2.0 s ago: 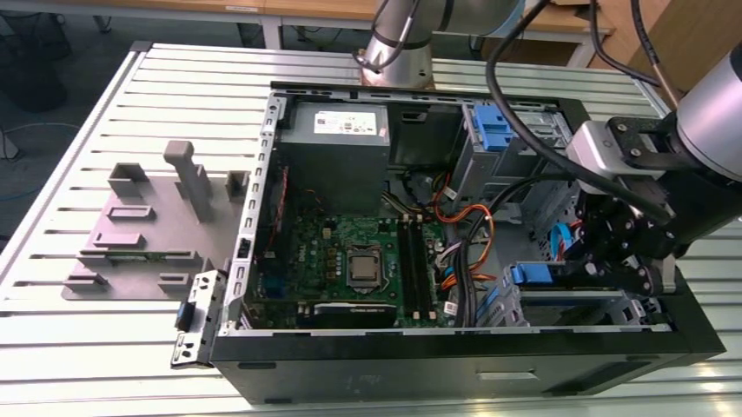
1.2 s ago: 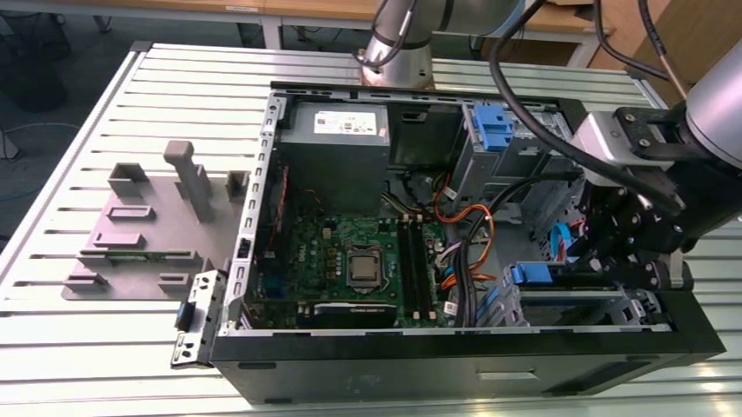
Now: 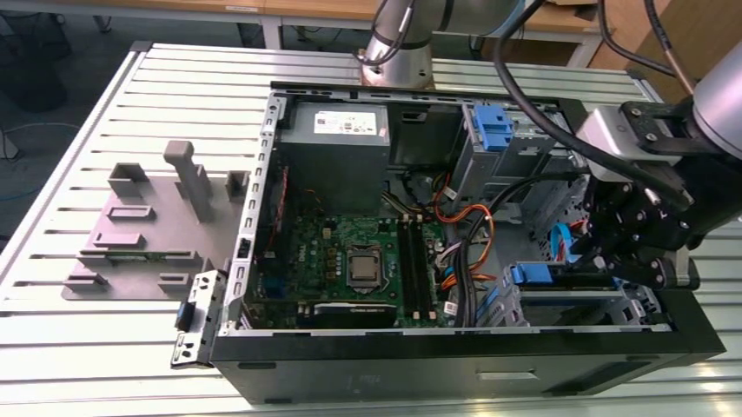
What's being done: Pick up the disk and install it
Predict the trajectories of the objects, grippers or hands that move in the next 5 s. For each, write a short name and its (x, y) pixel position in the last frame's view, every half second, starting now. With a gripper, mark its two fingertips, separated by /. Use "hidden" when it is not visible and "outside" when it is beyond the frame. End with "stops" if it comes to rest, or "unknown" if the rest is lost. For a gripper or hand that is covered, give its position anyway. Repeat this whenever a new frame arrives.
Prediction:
black robot gripper: (572, 256)/(575, 266) (577, 255)/(580, 266) (580, 254)/(584, 265) (583, 254)/(587, 264) stops

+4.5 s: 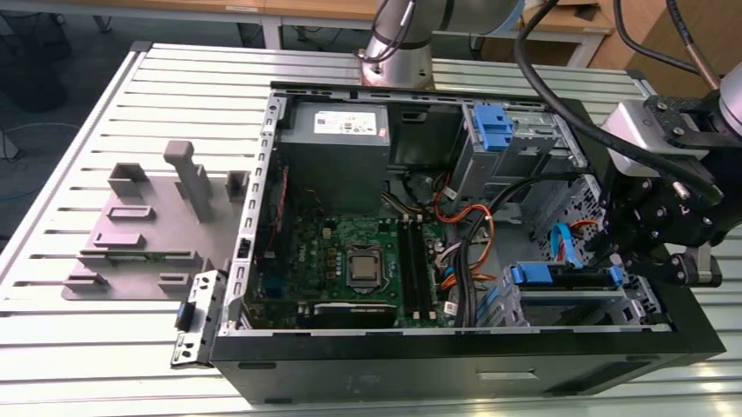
black robot gripper: (587, 251)/(590, 262) (587, 250)/(591, 260) (587, 247)/(591, 258) (585, 243)/(589, 253) (583, 238)/(587, 248) (581, 234)/(585, 244) (579, 230)/(583, 239) (577, 227)/(580, 236) stops

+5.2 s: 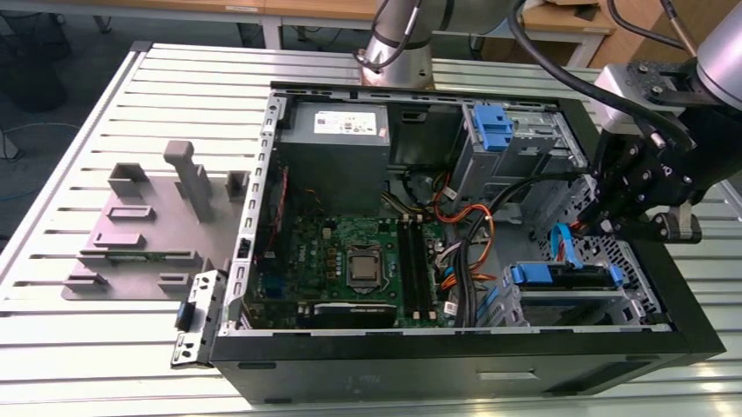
black robot gripper: (577, 221)/(580, 231) (577, 215)/(583, 235) (576, 210)/(586, 238) (577, 207)/(589, 241) (582, 207)/(594, 240) (587, 208)/(599, 240) (593, 208)/(603, 240) (595, 210)/(606, 240) stops

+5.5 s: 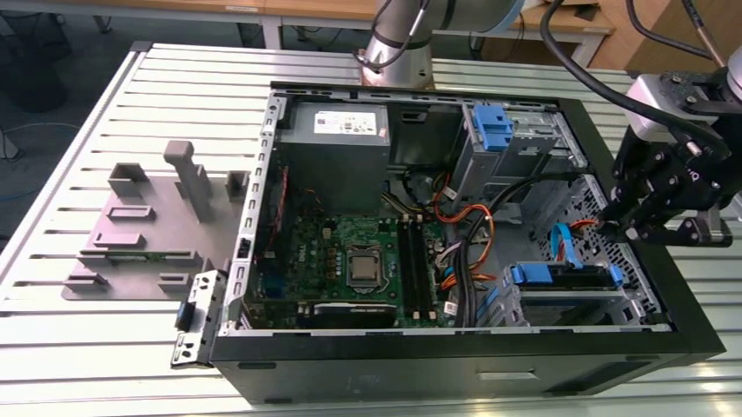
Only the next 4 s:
orange power cable with black connector: (586, 227) (586, 227) (586, 227) (585, 227) (583, 228) (581, 230) (581, 234) (582, 238) (582, 242)
black robot gripper: (598, 217)/(605, 237) (598, 222)/(603, 234) (598, 225)/(602, 232) (598, 225)/(601, 232) (594, 226)/(598, 233) (594, 230)/(597, 237) (594, 236)/(598, 243) (596, 243)/(599, 250) (596, 249)/(599, 256)

